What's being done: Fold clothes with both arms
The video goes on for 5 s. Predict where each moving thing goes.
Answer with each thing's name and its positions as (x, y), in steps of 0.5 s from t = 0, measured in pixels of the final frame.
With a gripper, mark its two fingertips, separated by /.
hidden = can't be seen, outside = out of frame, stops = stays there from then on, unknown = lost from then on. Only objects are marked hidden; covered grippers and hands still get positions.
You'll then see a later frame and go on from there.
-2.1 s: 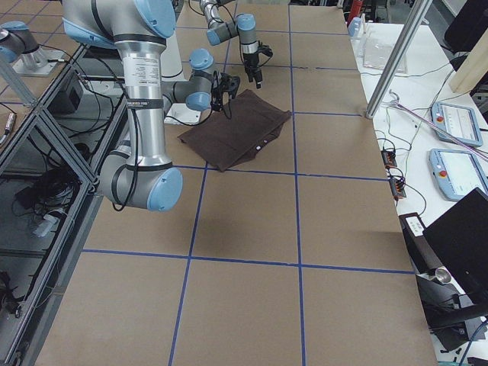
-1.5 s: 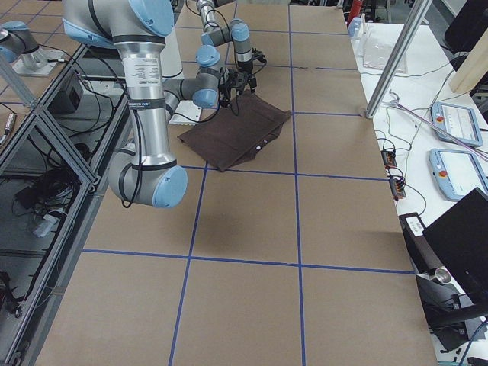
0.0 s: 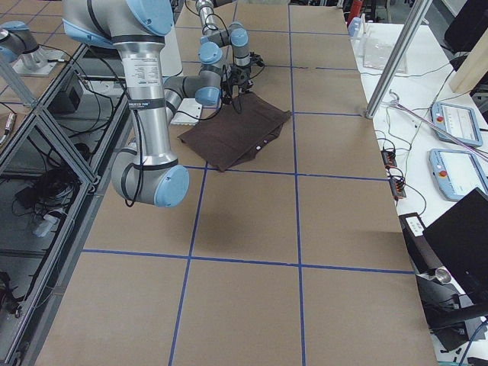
dark brown shirt: (236, 130) (253, 120) (270, 111) (274, 111) (279, 111) stops
robot's left gripper: (247, 93)/(247, 94) (264, 88)/(264, 88) (297, 81)/(297, 82) (318, 89)/(318, 89) (322, 90)/(322, 90) (322, 83)/(327, 88) (309, 70)/(316, 76) (297, 57)/(303, 63) stops
robot's right gripper: (238, 84)/(233, 102) (239, 84)/(233, 102) (239, 85)/(233, 103) (239, 85)/(233, 103) (239, 85)/(233, 103) (240, 90)/(234, 108) (243, 98)/(241, 112) (245, 107)/(245, 119) (240, 116)/(241, 126) (237, 119)/(239, 129) (236, 119)/(238, 128)

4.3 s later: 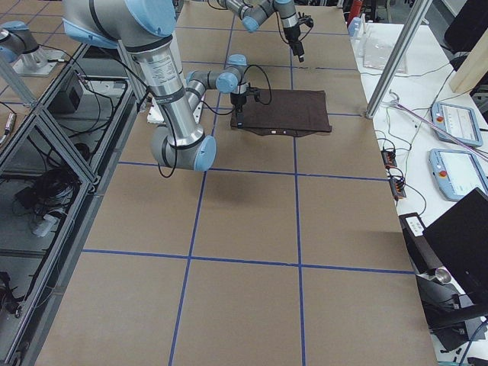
robot's right gripper: (238, 119)/(240, 128) (237, 119)/(238, 128) (236, 120)/(238, 129) (236, 122)/(238, 131) (238, 123)/(240, 132) (238, 129)/(240, 138) (240, 122)/(242, 131) (247, 114)/(249, 123) (246, 119)/(249, 128) (245, 120)/(248, 130) (245, 123)/(247, 132)

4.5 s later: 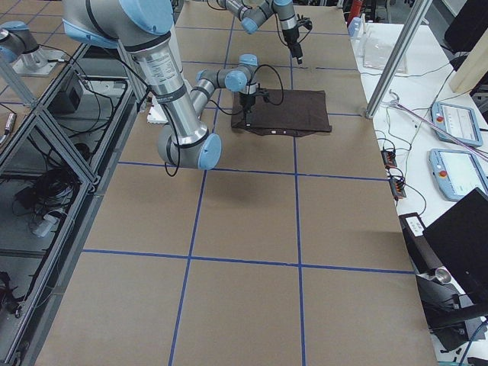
robot's left gripper: (295, 58)/(300, 65) (295, 58)/(300, 65) (295, 58)/(300, 65) (295, 58)/(300, 64) (295, 58)/(300, 64) (295, 58)/(300, 64) (295, 58)/(300, 64) (295, 58)/(300, 64) (289, 61)/(294, 66) (257, 75)/(263, 79) (240, 85)/(247, 90)
robot's right gripper: (245, 120)/(248, 130) (245, 123)/(247, 132) (245, 125)/(247, 134) (244, 123)/(246, 132) (244, 124)/(246, 133) (244, 125)/(246, 134) (246, 128)/(248, 138) (248, 130)/(249, 140) (252, 111)/(253, 122) (254, 94)/(254, 108) (255, 92)/(255, 106)

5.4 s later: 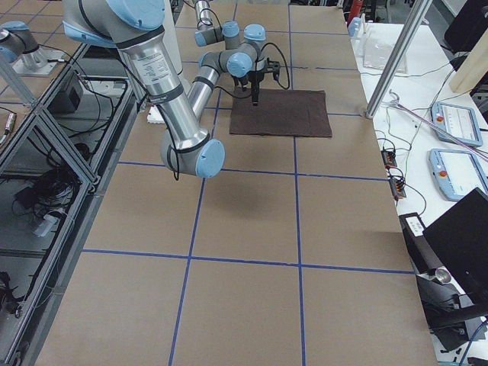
robot's right gripper: (256, 92)/(255, 106) (256, 92)/(256, 106) (257, 92)/(256, 106) (257, 92)/(257, 105) (257, 93)/(256, 107) (247, 96)/(241, 109) (242, 107)/(231, 118) (243, 117)/(231, 127) (241, 119)/(230, 129) stops

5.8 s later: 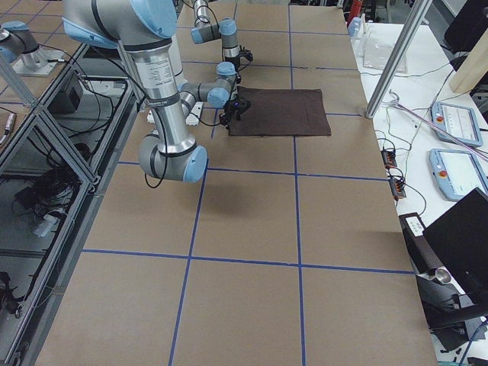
dark brown shirt: (279, 112) (279, 112) (280, 112) (275, 111) (266, 108) (264, 106) (268, 106) (272, 105) (273, 105) stops
robot's left gripper: (237, 90)/(237, 90) (237, 90)/(237, 90) (237, 90)/(237, 90) (237, 89)/(237, 89) (225, 81)/(225, 81) (216, 76)/(216, 76) (233, 70)/(233, 71) (253, 68)/(254, 68) (261, 71)/(261, 71) (280, 75)/(281, 76) (310, 57)/(317, 63)
robot's right gripper: (238, 121)/(228, 129) (238, 121)/(231, 127) (237, 121)/(236, 122) (237, 117)/(237, 117) (229, 108)/(228, 108) (223, 102)/(223, 103) (243, 97)/(243, 97) (262, 96)/(261, 96) (272, 100)/(271, 101) (289, 100)/(288, 101) (317, 105)/(311, 112)

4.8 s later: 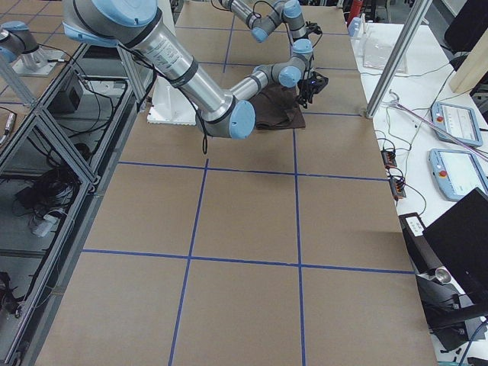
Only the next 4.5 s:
robot's left gripper: (305, 64)/(310, 68) (311, 54)/(318, 61) (310, 52)/(316, 58) (310, 52)/(316, 57) (310, 51)/(316, 56) (311, 49)/(317, 54) (320, 23)/(324, 29) outside outside outside
robot's right gripper: (309, 104)/(305, 108) (320, 102)/(311, 113) (298, 101)/(294, 111) (281, 109)/(280, 117) (292, 118)/(292, 126) (318, 130)/(321, 139) (336, 130)/(340, 144) (333, 161)/(341, 181) (298, 204)/(305, 229) (274, 222)/(277, 248)

